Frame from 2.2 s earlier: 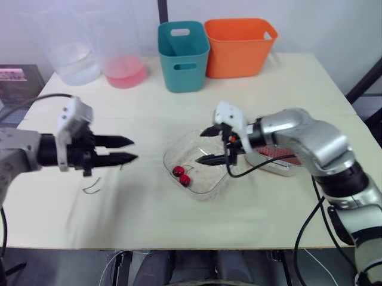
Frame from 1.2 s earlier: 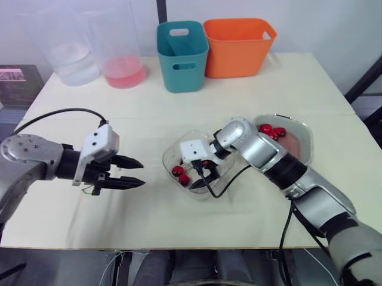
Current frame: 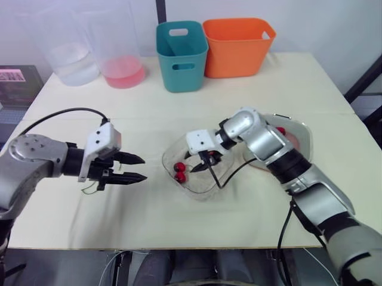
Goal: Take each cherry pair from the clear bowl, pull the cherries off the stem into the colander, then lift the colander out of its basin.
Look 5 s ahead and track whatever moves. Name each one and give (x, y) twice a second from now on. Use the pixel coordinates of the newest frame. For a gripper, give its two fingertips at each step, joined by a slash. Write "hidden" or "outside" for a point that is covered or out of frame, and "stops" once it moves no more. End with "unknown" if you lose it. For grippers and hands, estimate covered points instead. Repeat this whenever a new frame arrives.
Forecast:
red cherry: (180, 178) (181, 179) (181, 179) (181, 179) (179, 177) (182, 177) (184, 176) (185, 177) (184, 177) (186, 169) (189, 161)
red cherry: (180, 167) (180, 169) (180, 170) (179, 169) (176, 170) (175, 171) (175, 170) (176, 170) (181, 171) (187, 165) (188, 157)
green forked cherry stem: (189, 169) (190, 169) (190, 170) (189, 169) (185, 167) (183, 165) (184, 165) (186, 166) (191, 168) (196, 162) (198, 153)
right gripper: (184, 159)/(189, 172) (182, 161)/(187, 179) (180, 161)/(185, 183) (179, 155)/(182, 175) (179, 162)/(180, 171) (183, 163)/(185, 166) (185, 160)/(189, 175) (184, 163)/(191, 186) (186, 168)/(190, 179) (189, 162)/(191, 165) (190, 153)/(192, 156)

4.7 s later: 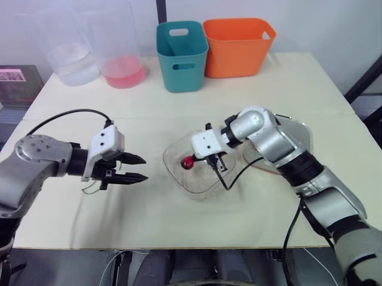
red cherry: (187, 163) (191, 161) (198, 163) (199, 163) (200, 158) (202, 147) (205, 135) (199, 120) (196, 113) (194, 110) (193, 107)
red cherry: (189, 161) (189, 155) (195, 154) (196, 154) (195, 149) (196, 137) (196, 125) (189, 114) (184, 107) (181, 104) (178, 101)
green forked cherry stem: (198, 158) (200, 152) (206, 154) (206, 153) (205, 148) (206, 134) (206, 120) (196, 103) (190, 95) (187, 91) (184, 88)
left gripper: (147, 163)/(149, 178) (148, 162)/(150, 177) (149, 160)/(151, 176) (150, 155)/(151, 171) (150, 150)/(152, 166) (149, 133)/(152, 148) (148, 116)/(152, 131) (189, 96)/(191, 101) (204, 85)/(206, 86) (203, 80)/(205, 82) (202, 76)/(203, 77)
right gripper: (190, 157)/(192, 160) (192, 147)/(194, 154) (200, 133)/(202, 155) (197, 148)/(196, 170) (195, 150)/(197, 165) (199, 139)/(202, 152) (204, 129)/(207, 139) (196, 114)/(198, 122) (195, 106)/(194, 115) (198, 103)/(193, 115) (202, 101)/(192, 116)

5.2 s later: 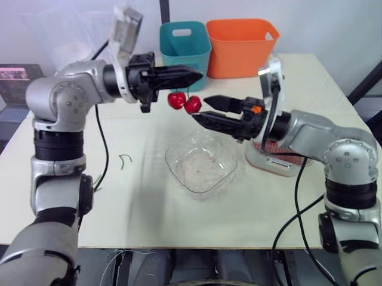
red cherry: (193, 105) (196, 106) (199, 107) (213, 127) (252, 125) (271, 139) (267, 143) hidden hidden hidden hidden
red cherry: (177, 100) (179, 102) (181, 103) (177, 98) (174, 111) (171, 120) (173, 114) (181, 111) (182, 111) (183, 120) (213, 127)
green forked cherry stem: (183, 87) (186, 88) (189, 89) (186, 89) (181, 102) (178, 111) (180, 105) (187, 100) (188, 99) (189, 99) (185, 105)
left gripper: (202, 74)/(203, 76) (205, 75)/(206, 77) (208, 76)/(209, 79) (202, 71)/(203, 73) (197, 89)/(198, 91) (193, 100)/(195, 102) (195, 92)/(196, 94) (204, 87)/(205, 89) (205, 89)/(206, 91) (205, 86)/(206, 88) (200, 91)/(202, 93)
right gripper: (203, 99)/(192, 116) (200, 101)/(190, 114) (196, 102)/(187, 113) (210, 122)/(202, 133) (252, 120)/(244, 130) (271, 122)/(261, 135) (233, 107)/(223, 123) (186, 107)/(174, 121) (179, 104)/(166, 115) (174, 116)/(169, 122) (205, 124)/(200, 130)

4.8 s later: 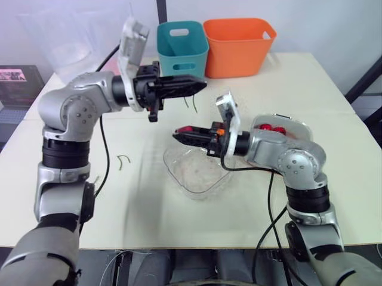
red cherry: hidden (269, 144) (268, 143) (254, 136) hidden hidden hidden (261, 136) stops
red cherry: (186, 132) (255, 118) (289, 139) (286, 153) hidden hidden hidden (298, 159) (299, 159) (300, 159) hidden
green forked cherry stem: (190, 99) (178, 115) (177, 122) (150, 123) (97, 166) (97, 179) stops
left gripper: (206, 82)/(207, 84) (192, 104)/(193, 106) (190, 113)/(192, 114) (161, 111)/(162, 113) (103, 152)/(105, 153) (92, 151)/(101, 154) (98, 127)/(110, 135) (103, 102)/(119, 116) (131, 119)/(139, 144) (165, 147)/(162, 183) (175, 149)/(175, 186)
right gripper: (177, 130)/(173, 135) (248, 115)/(242, 121) (285, 131)/(275, 141) (251, 106)/(239, 124) (165, 138)/(161, 167) (181, 137)/(178, 165) (264, 124)/(263, 145) (347, 111)/(348, 124) (330, 120)/(329, 140) (287, 135)/(284, 165) (276, 155)/(273, 181)

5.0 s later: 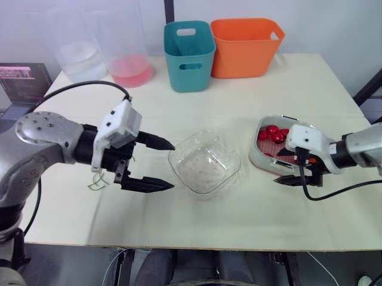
red cherry: (263, 136) (263, 136) (263, 136) (267, 127) (269, 114) (269, 113) (271, 115) (249, 115) (227, 114) (209, 114) (209, 116)
grey-green colander: (283, 145) (285, 145) (285, 144) (290, 135) (293, 121) (293, 119) (294, 122) (268, 118) (241, 114) (220, 111) (220, 114)
red cherry: (272, 130) (272, 130) (272, 130) (276, 123) (278, 108) (278, 106) (279, 109) (254, 108) (228, 106) (208, 106) (208, 109)
red cherry: (285, 134) (285, 134) (285, 134) (291, 126) (293, 111) (293, 110) (294, 113) (268, 110) (241, 108) (220, 107) (220, 109)
red cherry: (278, 138) (278, 138) (278, 138) (282, 131) (285, 117) (285, 116) (286, 119) (262, 118) (239, 116) (220, 116) (221, 118)
left gripper: (175, 149)/(175, 186) (174, 150)/(174, 186) (172, 148)/(172, 184) (162, 135)/(165, 166) (167, 123)/(171, 154) (167, 119)/(173, 149) (167, 114)/(173, 143) (158, 112)/(167, 139) (149, 110)/(161, 136) (139, 109)/(153, 133) (126, 110)/(142, 132)
right gripper: (276, 155)/(273, 181) (276, 160)/(274, 170) (277, 159)/(275, 167) (287, 150)/(285, 158) (289, 141)/(287, 150) (289, 140)/(287, 148) (291, 141)/(288, 150) (264, 135)/(262, 143) (238, 128)/(236, 136) (223, 118)/(220, 127) (255, 95)/(245, 111)

